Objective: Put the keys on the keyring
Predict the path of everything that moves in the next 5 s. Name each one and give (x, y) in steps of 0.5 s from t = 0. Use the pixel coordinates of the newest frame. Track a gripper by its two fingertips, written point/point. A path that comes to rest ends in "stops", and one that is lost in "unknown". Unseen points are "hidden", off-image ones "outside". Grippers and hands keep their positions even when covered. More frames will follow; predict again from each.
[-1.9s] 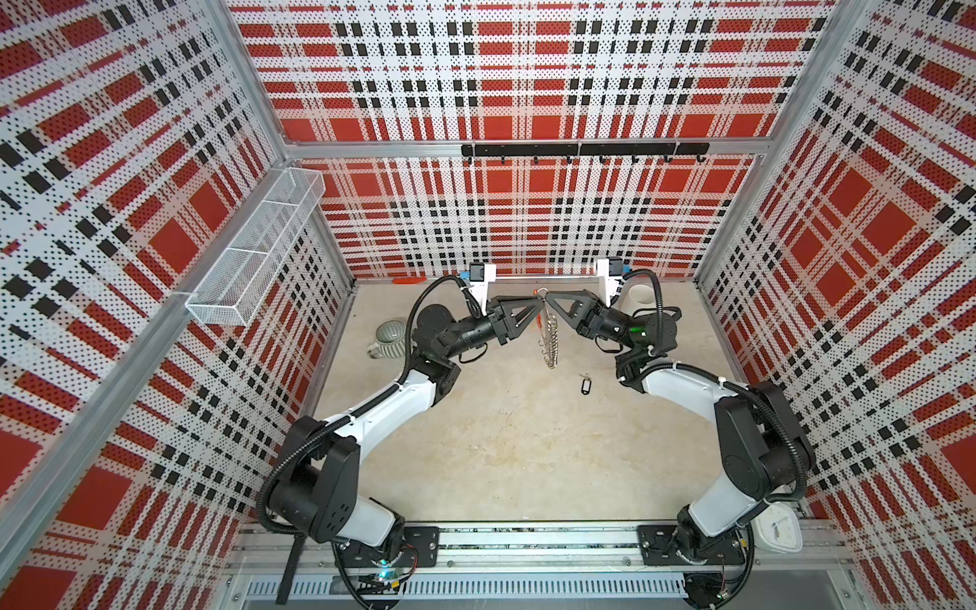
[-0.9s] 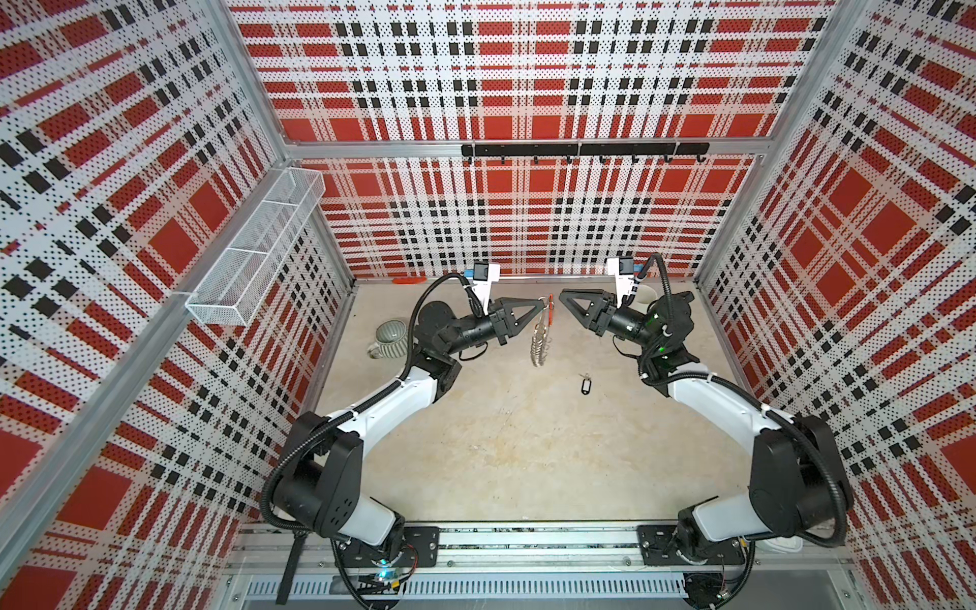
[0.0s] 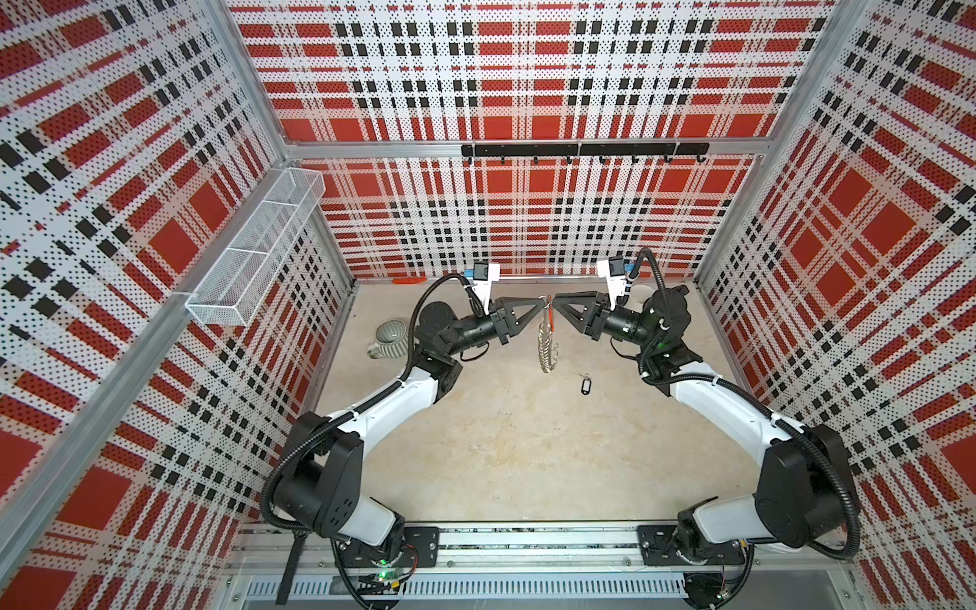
robot's left gripper: (543, 302)/(543, 302) (541, 292)/(541, 292) (542, 291)/(542, 291) (542, 291)/(542, 291) (519, 293)/(527, 297) (514, 304)/(521, 310) (534, 315)/(539, 320) (538, 314)/(541, 318) (541, 315)/(541, 316) (536, 319)/(537, 319) (534, 300)/(535, 300)
robot's right gripper: (554, 301)/(556, 298) (554, 297)/(552, 293) (547, 294)/(546, 291) (545, 291)/(545, 290) (541, 290)/(542, 290) (549, 311)/(550, 310) (545, 315)/(545, 314) (543, 317)/(544, 316) (544, 314)/(545, 313) (555, 307)/(559, 303) (554, 302)/(554, 299)

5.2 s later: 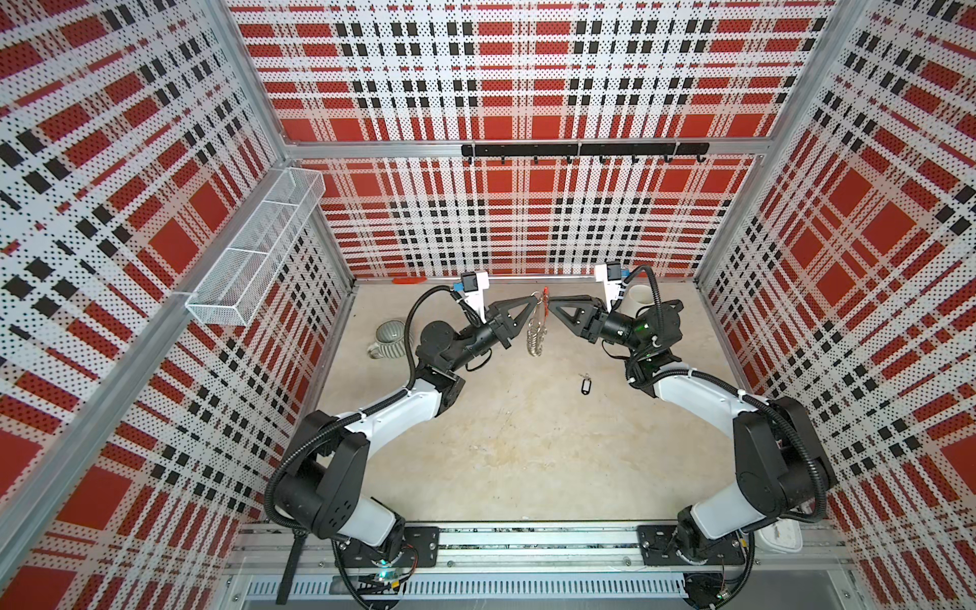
large metal keyring with red grip: (537, 323) (538, 328) (534, 335) (541, 337) (546, 337) (540, 345) (538, 346) (535, 347) (532, 348) (539, 342) (543, 335)
robot's left gripper: (535, 299)/(535, 299) (539, 301)/(539, 302) (537, 300)/(541, 303) (512, 305)/(519, 312) (529, 312)/(534, 319) (536, 313)/(540, 319) (528, 310)/(532, 317) (534, 313)/(538, 320) (537, 316)/(539, 319) stops

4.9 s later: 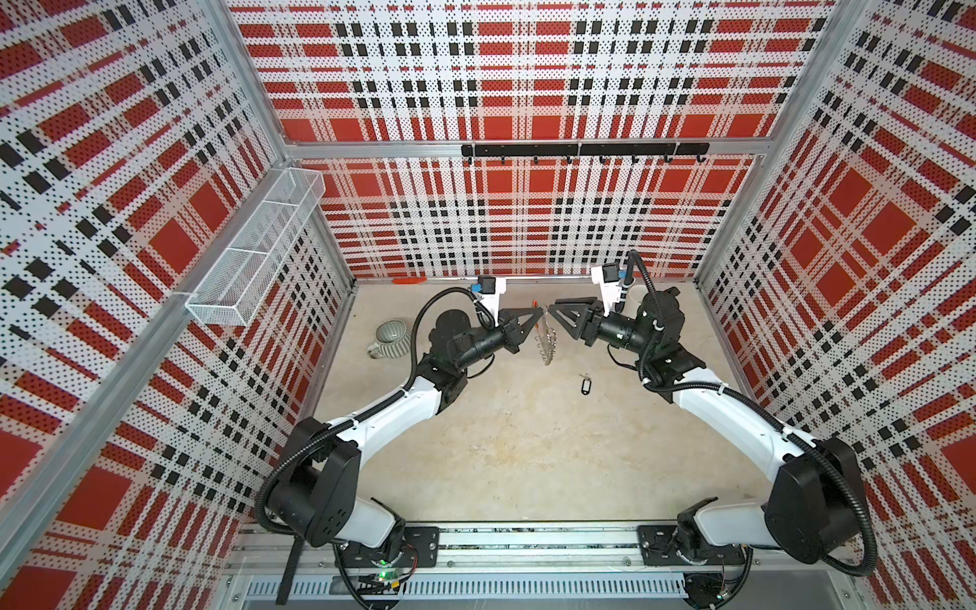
large metal keyring with red grip: (544, 334) (540, 332) (535, 325) (527, 323) (519, 337) (517, 342) (516, 343) (517, 343) (517, 342) (514, 340) (508, 331)
small key with black tag: (586, 384) (586, 384) (586, 384) (586, 384) (586, 384) (586, 384) (586, 384) (586, 384) (584, 370) (580, 348) (562, 330)
robot's left gripper: (541, 311)/(541, 311) (536, 306)/(536, 306) (532, 297)/(533, 297) (522, 291)/(522, 291) (521, 304)/(522, 304) (515, 317)/(516, 317) (514, 317)/(514, 317) (515, 318)/(516, 318) (516, 319)/(516, 319) (510, 313)/(510, 313) (505, 310)/(506, 311)
robot's right gripper: (549, 308)/(556, 303) (548, 295)/(550, 294) (541, 299)/(542, 298) (542, 300)/(544, 300) (601, 342)/(615, 343) (588, 371)/(598, 372) (585, 372)/(590, 372) (584, 374)/(590, 374) (587, 375)/(589, 375) (586, 345)/(587, 344) (560, 322)/(561, 322)

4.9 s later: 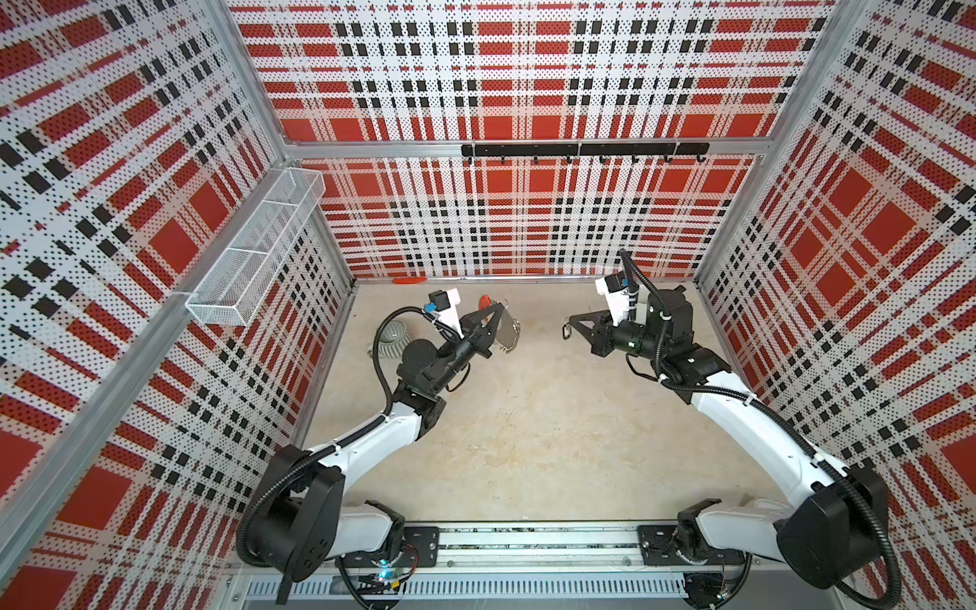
large metal keyring with red grip: (502, 325) (532, 354) (529, 352) (522, 344) (531, 352) (526, 347) (522, 344) (534, 357) (535, 351) (529, 339) (525, 349)
small key with black tag: (567, 329) (538, 334) stops
robot's left gripper: (502, 306)/(502, 306) (518, 320)/(518, 320) (525, 324)/(525, 324) (526, 323)/(527, 323) (526, 322)/(527, 323) (523, 323)/(523, 324) (527, 323)/(527, 324) stops
robot's right gripper: (569, 321)/(570, 320) (539, 327)/(540, 326) (534, 322)/(534, 321) (532, 319)/(533, 318) (536, 313)/(537, 312) (536, 315)/(537, 315) (536, 322)/(543, 320) (545, 308)/(552, 302) (539, 321)/(544, 314) (536, 320)/(538, 316) (533, 320)/(535, 318)

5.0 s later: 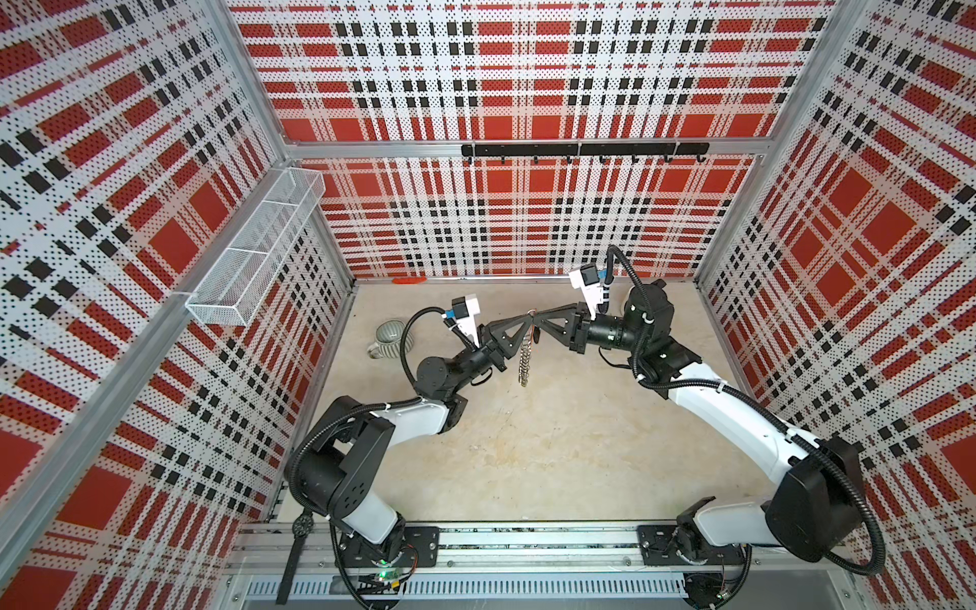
robot's left gripper: (530, 317)/(530, 317) (528, 315)/(530, 319) (523, 316)/(529, 326) (532, 326)/(535, 333) (535, 329)/(537, 335) (536, 332)/(537, 333) (535, 338)/(535, 339) (535, 334)/(535, 335) (532, 325)/(532, 326) stops
robot's right gripper: (533, 320)/(535, 318) (534, 320)/(535, 319) (547, 321)/(548, 320) (542, 333)/(543, 331) (540, 335)/(540, 334) (539, 335)/(540, 334) (543, 334)/(550, 325) (554, 324)/(557, 316) (551, 326)/(552, 319) (544, 322)/(545, 316) (544, 321)/(544, 319)

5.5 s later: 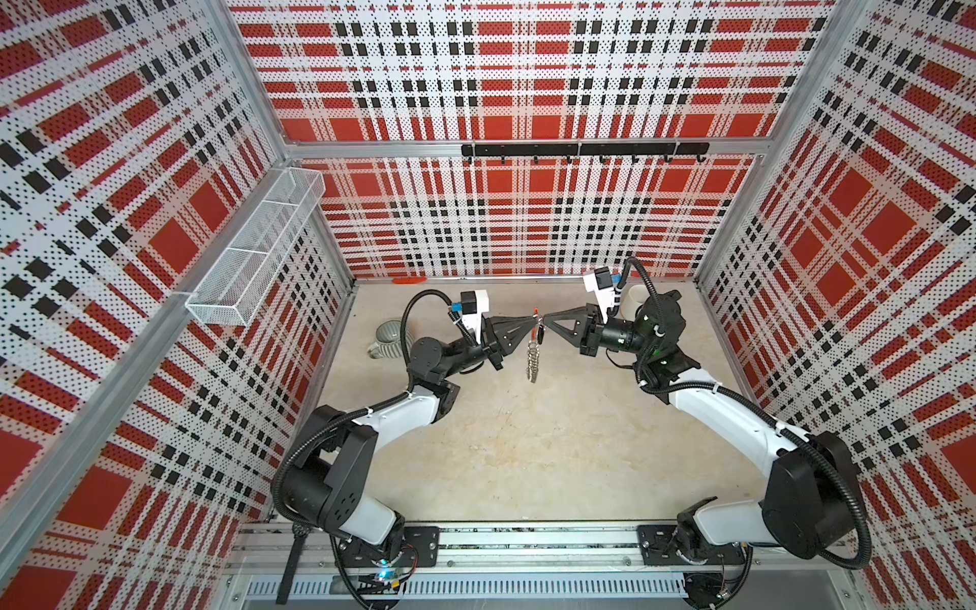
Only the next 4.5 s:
robot's left gripper: (535, 320)/(535, 321) (534, 321)/(534, 322) (536, 323)/(536, 323) (537, 325)/(538, 325) (538, 324)/(538, 325) (538, 324)/(538, 325) (538, 324)/(538, 325) (530, 321)/(534, 330) (534, 318)/(538, 327) (538, 329)/(540, 341)

